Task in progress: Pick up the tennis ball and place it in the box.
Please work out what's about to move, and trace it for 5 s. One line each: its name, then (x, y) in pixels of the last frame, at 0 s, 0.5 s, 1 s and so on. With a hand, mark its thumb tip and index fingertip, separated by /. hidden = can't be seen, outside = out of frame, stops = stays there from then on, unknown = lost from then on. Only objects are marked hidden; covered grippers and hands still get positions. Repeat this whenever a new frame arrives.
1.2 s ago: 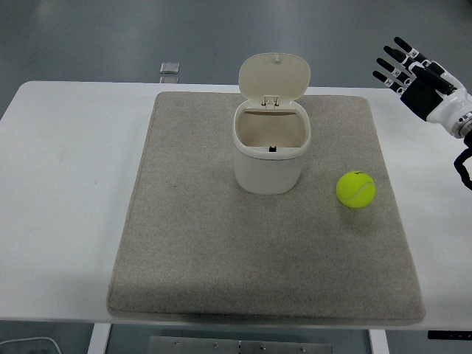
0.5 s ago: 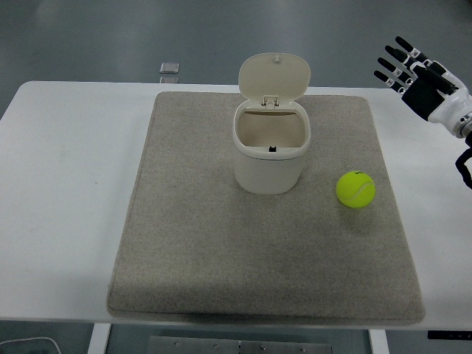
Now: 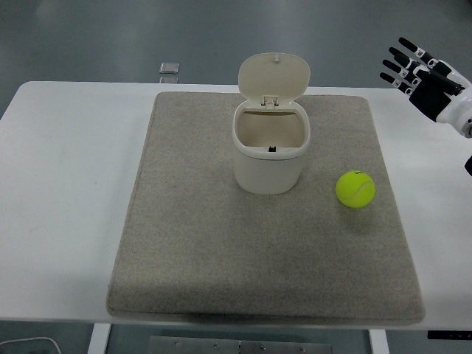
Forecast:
yellow tennis ball: (355, 190) (355, 190) (355, 190) (355, 190) (355, 190) (355, 190) (355, 190) (356, 191) (353, 182) (347, 165) (313, 136)
black and white robot hand: (417, 72)/(400, 39) (416, 83)/(401, 48) (407, 97)/(392, 61) (387, 130)/(369, 86) (370, 173)/(348, 126) (360, 205)/(333, 159) (356, 213)/(330, 169) (354, 212)/(332, 177) (350, 201)/(330, 172) (345, 187)/(323, 155) (310, 159)/(287, 124)

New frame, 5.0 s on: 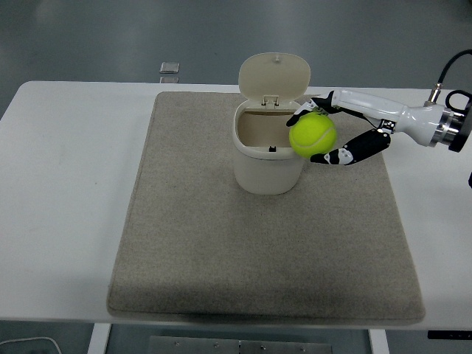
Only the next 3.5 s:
yellow tennis ball: (313, 136) (288, 125) (285, 119) (285, 121) (280, 140) (279, 145) stops
black and white robot hand: (310, 159)/(287, 124) (286, 147)/(263, 113) (281, 141)/(260, 106) (282, 142)/(259, 97) (286, 147)/(260, 97) (315, 134)/(298, 87) (360, 114)/(345, 75) (385, 107)/(367, 72)

